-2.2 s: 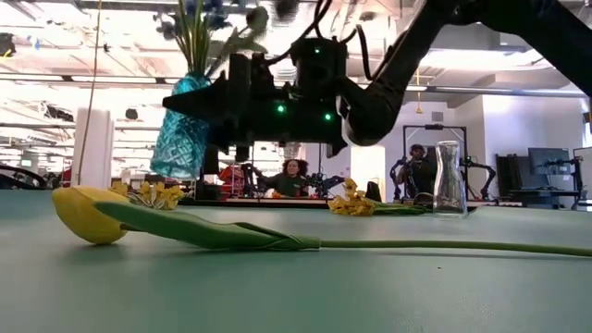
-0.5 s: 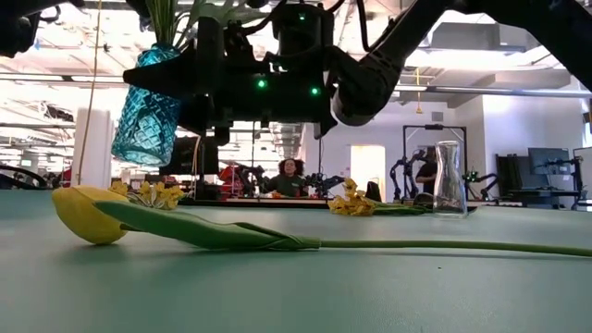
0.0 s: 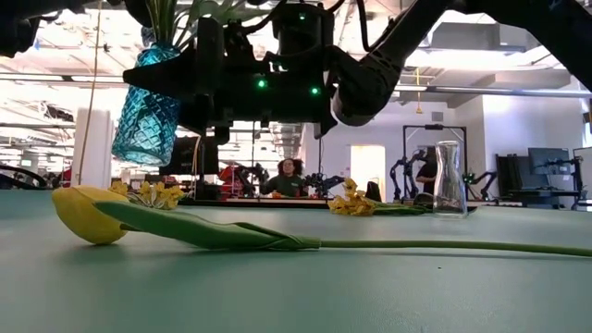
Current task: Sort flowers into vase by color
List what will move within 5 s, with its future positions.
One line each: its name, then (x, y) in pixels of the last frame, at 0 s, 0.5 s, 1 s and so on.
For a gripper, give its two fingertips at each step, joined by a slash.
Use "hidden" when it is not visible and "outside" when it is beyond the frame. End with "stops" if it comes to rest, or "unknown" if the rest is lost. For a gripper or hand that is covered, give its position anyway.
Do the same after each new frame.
blue textured glass vase: (150, 106) (148, 104) (151, 108) (153, 107) (143, 103) (143, 100) (143, 101) (144, 101) (145, 96) (128, 85) (106, 68)
blue flower bouquet: (172, 24) (171, 21) (176, 24) (176, 23) (168, 19) (166, 17) (166, 17) (166, 17) (165, 14) (145, 7) (125, 2)
robot's left gripper: outside outside outside (191, 5)/(191, 5) (183, 19)/(182, 19) (163, 18)/(163, 18) (162, 34)/(162, 34) (163, 37)/(161, 32) (150, 34)/(138, 14) (119, 65)/(99, 43) (114, 98)/(98, 83)
robot's right gripper: (127, 72)/(142, 101) (123, 70)/(139, 98) (128, 75)/(144, 101) (130, 77)/(146, 102) (122, 77)/(139, 100) (118, 72)/(137, 94) (118, 69)/(137, 91) (119, 69)/(138, 91) (122, 64)/(140, 87) (110, 46)/(129, 72) (77, 43)/(104, 72)

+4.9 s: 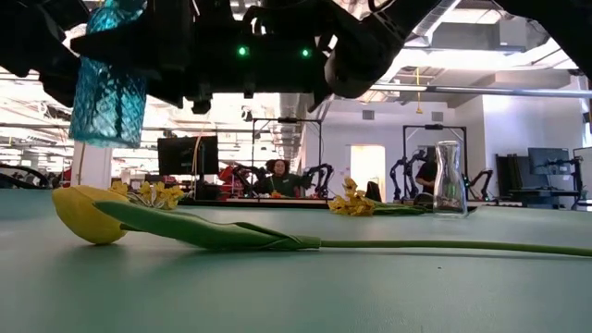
blue textured glass vase: (111, 72) (85, 54) (6, 91) (19, 118) (27, 141) (31, 150) (34, 151) stops
blue flower bouquet: (125, 2) hidden hidden (42, 20) (43, 26) (47, 31) (49, 33) (50, 34) (51, 35) (53, 37) (56, 39)
robot's left gripper: (113, 97)/(96, 81) (129, 93)/(122, 83) (152, 91)/(147, 84) (156, 106)/(158, 103) (157, 107)/(157, 104) (157, 107)/(157, 104) (157, 108)/(157, 104) (156, 109)/(156, 106) stops
robot's right gripper: (79, 40)/(106, 69) (47, 7)/(86, 48) outside outside/(3, 95) outside/(28, 127) outside/(32, 136) outside/(41, 142) outside/(50, 151) (1, 152)/(65, 156) (89, 157)/(125, 159) (222, 123)/(226, 129)

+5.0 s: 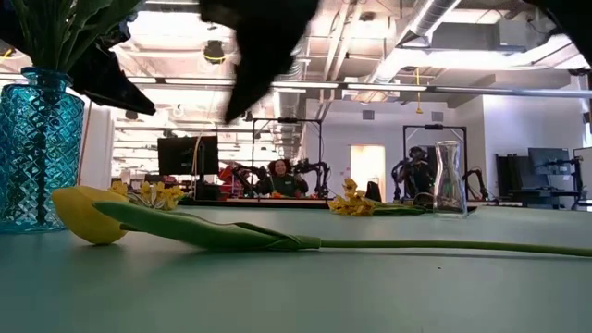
yellow daffodil bunch: (383, 205) (383, 205) (383, 205) (383, 205) (383, 205) (383, 205) (383, 205) (380, 205) (353, 177) (339, 117) (385, 71)
robot's left gripper: (154, 112)/(153, 108) (155, 110)/(155, 107) (170, 91)/(175, 84) (182, 103)/(189, 94) (186, 112)/(190, 101) (189, 98)/(190, 87) (191, 80)/(190, 69) (190, 62)/(189, 50) (190, 58)/(188, 46) (191, 61)/(188, 48) (188, 43)/(186, 31)
robot's right gripper: (222, 123)/(226, 129) (354, 145)/(353, 148) (380, 157)/(361, 155) (352, 136)/(344, 136) (360, 146)/(361, 141) (377, 182)/(377, 178) (395, 206)/(392, 202) (392, 213)/(389, 209) (365, 195)/(365, 195) (325, 85)/(325, 85) outside

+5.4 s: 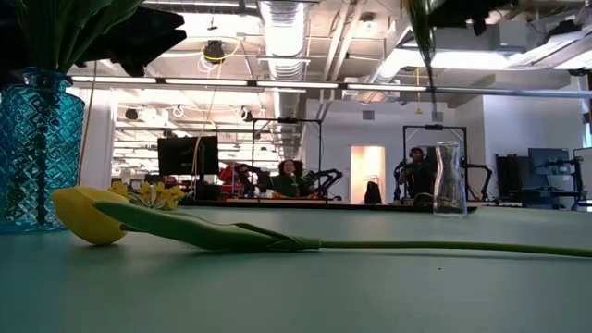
yellow daffodil bunch: (423, 35) (431, 59) (437, 82) (438, 106) (437, 125) stops
yellow tulip: (259, 233) (259, 233) (259, 233) (259, 233) (259, 233) (259, 233) (259, 233) (259, 233) (259, 233) (259, 233) (277, 218)
robot's left gripper: (185, 33)/(184, 21) (186, 36)/(184, 24) (186, 36)/(184, 24) (186, 36)/(184, 23) (186, 36)/(184, 23) (186, 36)/(184, 23) (186, 33)/(183, 20) (185, 28)/(174, 8) (187, 42)/(174, 20) (184, 25)/(171, 4) (183, 25)/(167, 2)
robot's right gripper: (418, 23)/(418, 23) (430, 55)/(430, 56) (430, 75)/(433, 77) (434, 86)/(446, 91) (444, 75)/(456, 84) (416, 44)/(421, 65) (410, 35)/(408, 71) outside/(369, 47) (374, 178)/(366, 193) (320, 214)/(333, 209) (348, 282)/(352, 269)

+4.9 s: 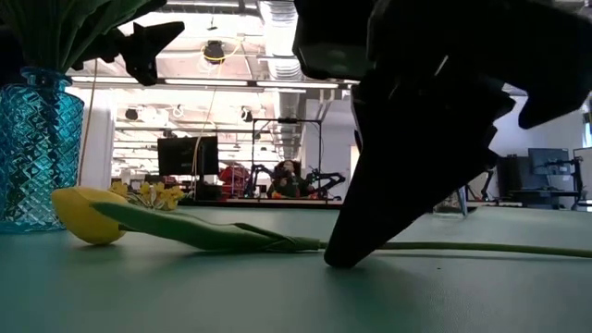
yellow tulip: (259, 233) (325, 178) (381, 110) (428, 31) (448, 13) (456, 21) (481, 43) (503, 59) (511, 68) (496, 44) (474, 42)
robot's left gripper: (182, 23)/(167, 0) (182, 25)/(165, 0) (180, 23)/outside (180, 23)/outside (181, 25)/(164, 2) (187, 39)/(175, 19) (189, 45)/(181, 27) (184, 20)/(178, 4) (182, 16)/(177, 1) outside outside
robot's right gripper: (344, 290)/(351, 268) (361, 254)/(361, 253) (399, 91)/(399, 91) (415, 16)/(415, 17) (441, 1)/(441, 1) (457, 15)/(457, 15) (491, 51)/(492, 51) (505, 67)/(505, 67) (509, 65)/(509, 65) (498, 28)/(498, 28) (469, 46)/(469, 46)

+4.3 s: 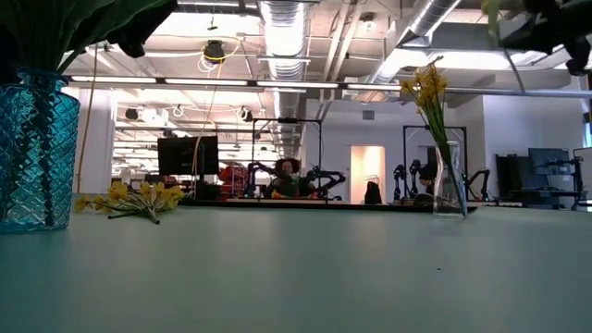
yellow tulip: (503, 45) (481, 43) (464, 48) (446, 64) (435, 74) (431, 78) (439, 109) (442, 122) stops
robot's left gripper: (177, 3)/outside outside (190, 2)/outside (193, 10)/outside (195, 18)/(190, 6) (195, 18)/(190, 6) (195, 18)/(190, 6) (195, 18)/(190, 6) (195, 18)/(190, 6) (195, 18)/(190, 6) (198, 32)/(193, 18)
robot's right gripper: (500, 45)/(500, 45) (477, 42)/(477, 42) (460, 57)/(460, 57) (443, 74)/(443, 74) (433, 83)/(434, 83) (431, 87)/(433, 88) (430, 89)/(439, 91) (433, 85)/(448, 84) (430, 61)/(444, 59) (422, 3)/(432, 9) (362, 28)/(372, 35)

